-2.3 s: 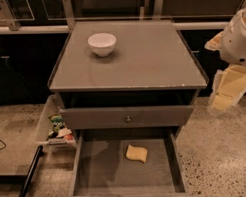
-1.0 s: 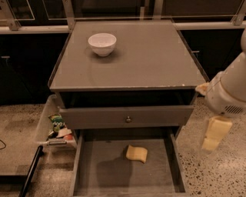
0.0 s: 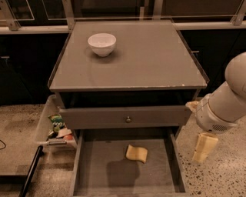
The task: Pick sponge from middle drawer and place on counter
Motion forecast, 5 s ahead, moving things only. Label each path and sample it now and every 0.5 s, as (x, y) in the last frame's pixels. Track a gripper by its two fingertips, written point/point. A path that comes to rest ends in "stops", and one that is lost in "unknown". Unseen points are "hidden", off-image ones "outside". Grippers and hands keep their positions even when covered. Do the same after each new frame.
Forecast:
robot gripper with yellow fingers: (186, 105)/(196, 162) (175, 117)/(178, 168) (167, 126)/(166, 173) (164, 129)/(163, 174) (159, 133)/(158, 175) (152, 137)/(152, 177) (147, 140)/(146, 179) (144, 142)/(144, 179) (142, 142)/(142, 177) (140, 141)/(138, 176) (139, 140)/(136, 175)

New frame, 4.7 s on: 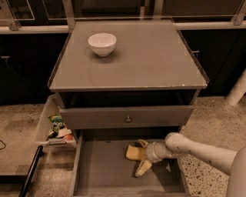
yellow sponge: (136, 154) (136, 154) (136, 154) (135, 156) (135, 157) (135, 157) (135, 156) (137, 151) (141, 145) (148, 134) (151, 131)
robot gripper with yellow fingers: (139, 140)/(137, 175) (139, 140)/(136, 175) (137, 144)/(134, 171) (135, 148)/(132, 164) (135, 149)/(132, 164) (135, 149)/(132, 164) (134, 149)/(132, 164) (137, 144)/(135, 159) (142, 139)/(139, 154) (150, 126)/(146, 143) (153, 122)/(148, 140)

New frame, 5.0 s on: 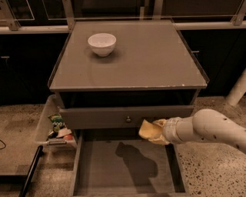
yellow sponge: (151, 131) (151, 131) (155, 123) (158, 111) (158, 97) (158, 82) (157, 69) (156, 60) (156, 50) (153, 51) (151, 54)
robot gripper with yellow fingers: (153, 122)/(148, 140) (152, 122)/(148, 140) (154, 113)/(152, 133) (156, 100)/(156, 122) (155, 85)/(156, 108) (154, 70)/(156, 94) (154, 57)/(155, 81) (154, 49)/(154, 70) (154, 40)/(153, 59) (152, 41)/(151, 59) (151, 44)/(150, 60)

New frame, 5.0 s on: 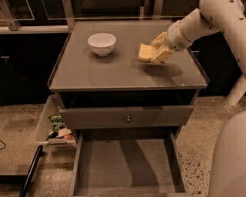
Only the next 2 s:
yellow sponge: (151, 54) (151, 55) (150, 55) (151, 59) (152, 65)
robot gripper with yellow fingers: (151, 44)/(150, 60) (150, 46)/(150, 61) (149, 46)/(149, 62) (149, 46)/(151, 66) (150, 40)/(154, 73)

